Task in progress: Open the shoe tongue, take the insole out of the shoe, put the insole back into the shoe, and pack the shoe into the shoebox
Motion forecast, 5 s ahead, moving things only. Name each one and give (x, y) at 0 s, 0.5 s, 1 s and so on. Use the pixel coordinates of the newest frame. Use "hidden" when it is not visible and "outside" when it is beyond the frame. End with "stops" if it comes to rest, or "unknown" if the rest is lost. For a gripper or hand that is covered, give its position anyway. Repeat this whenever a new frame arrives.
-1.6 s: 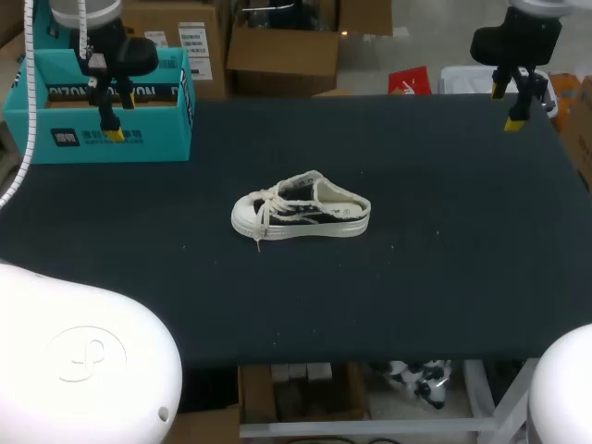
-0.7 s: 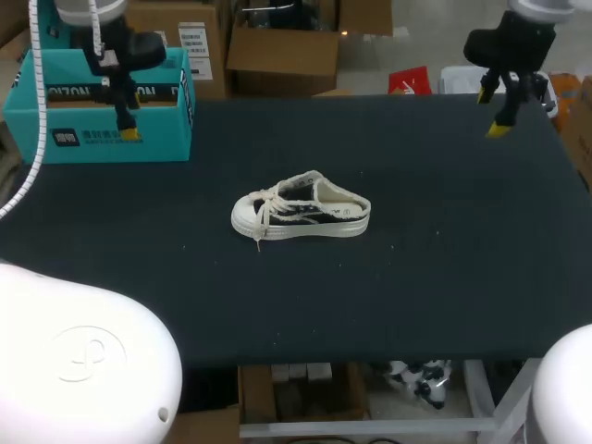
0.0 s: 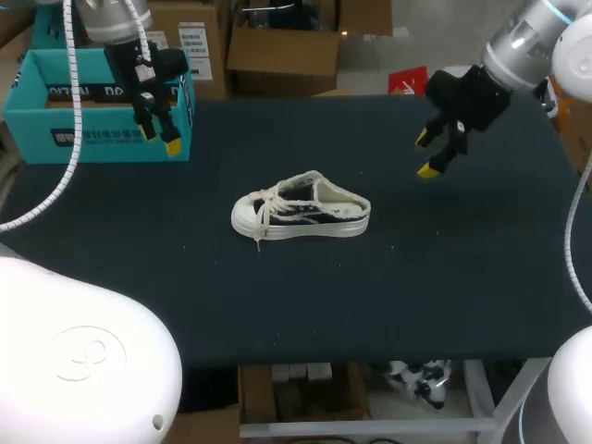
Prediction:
robot's left gripper: (161, 138) (168, 134) (208, 149) (233, 163) (244, 165) (248, 166) (257, 168) (289, 171) (306, 179) (306, 186) (295, 175)
robot's right gripper: (426, 154) (425, 156) (391, 182) (375, 202) (366, 211) (354, 217) stops

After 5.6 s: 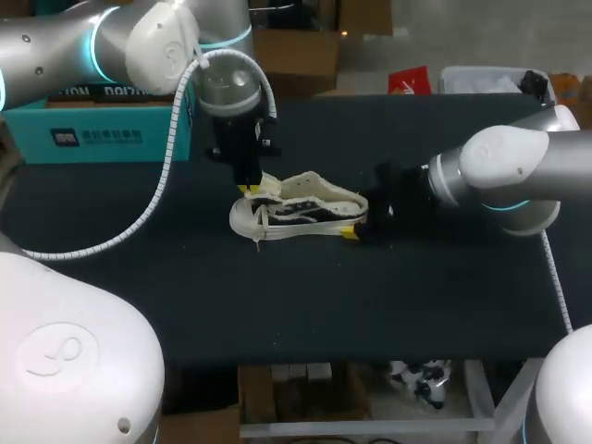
robot's left gripper: (249, 188) (247, 171) (271, 143) (288, 149) (292, 163) (305, 185) (302, 203) (304, 216) (302, 221) (303, 220) (306, 211)

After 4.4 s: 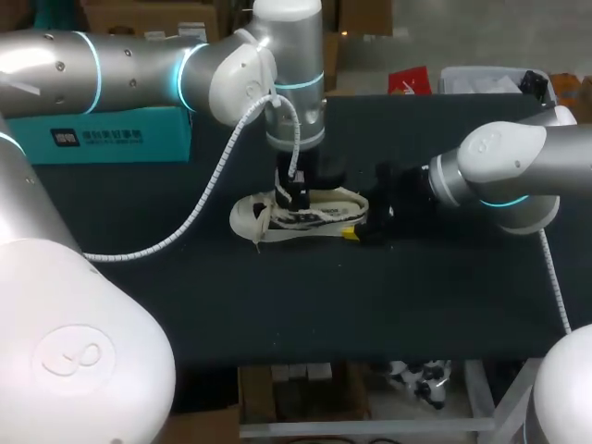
blue and white insole: (302, 215) (302, 212) (302, 210) (303, 208) (304, 206) (306, 200) (308, 191) (310, 191) (313, 195) (313, 194) (316, 191)
robot's left gripper: (303, 220) (305, 213) (307, 206) (309, 202) (312, 203) (318, 188) (311, 178) (315, 178) (325, 176) (336, 179) (348, 180)

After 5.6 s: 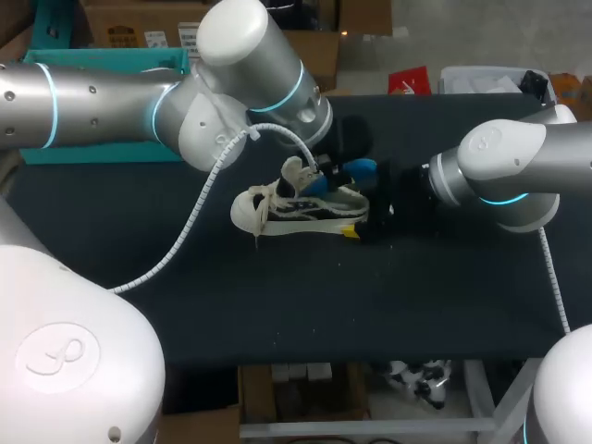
blue and white insole: (321, 184) (342, 171) (360, 159) (343, 150) (283, 152) (219, 166) (181, 181) (161, 191) (165, 191) (179, 177) (206, 147)
robot's left gripper: (349, 174) (368, 158) (390, 142) (372, 127) (297, 130) (233, 143) (184, 161) (172, 165) (177, 166) (187, 158) (215, 118)
robot's right gripper: (352, 216) (353, 215) (383, 206) (400, 174) (372, 145) (349, 150) (325, 164) (316, 168) (315, 173) (312, 173) (307, 174)

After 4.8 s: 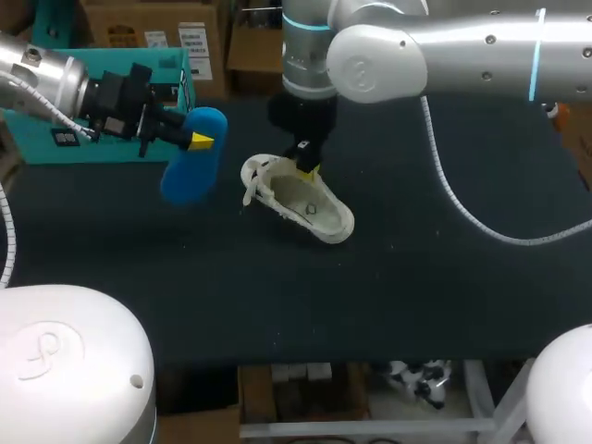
black and white canvas shoe: (297, 196) (288, 203) (295, 208) (302, 213) (308, 216) stops
blue and white insole: (195, 157) (221, 130) (230, 127) (238, 123) (244, 123) (236, 138) (251, 159) (273, 165) (294, 167) (300, 175) (301, 176)
robot's left gripper: (205, 134) (232, 109) (243, 104) (247, 103) (244, 95) (236, 107) (250, 132) (277, 148) (294, 137) stops
robot's right gripper: (312, 172) (303, 185) (309, 195) (324, 198) (335, 196) (338, 194) (366, 185) (360, 198) (362, 201) (368, 215) (368, 211)

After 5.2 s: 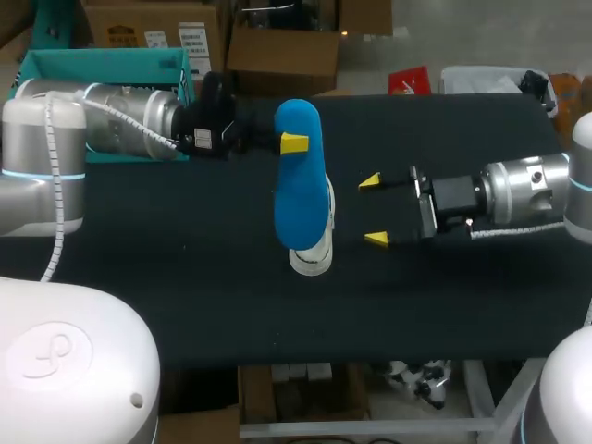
blue and white insole: (301, 176) (302, 179) (315, 191) (333, 193) (336, 195) (335, 201) (330, 215) (327, 227) (327, 233) stops
robot's left gripper: (299, 137) (301, 145) (313, 170) (331, 176) (333, 175) (317, 172) (291, 172) (290, 160) (292, 168) (297, 166) (298, 165)
robot's right gripper: (369, 214) (368, 219) (355, 222) (349, 226) (352, 225) (358, 227) (350, 235) (340, 244) (342, 250) stops

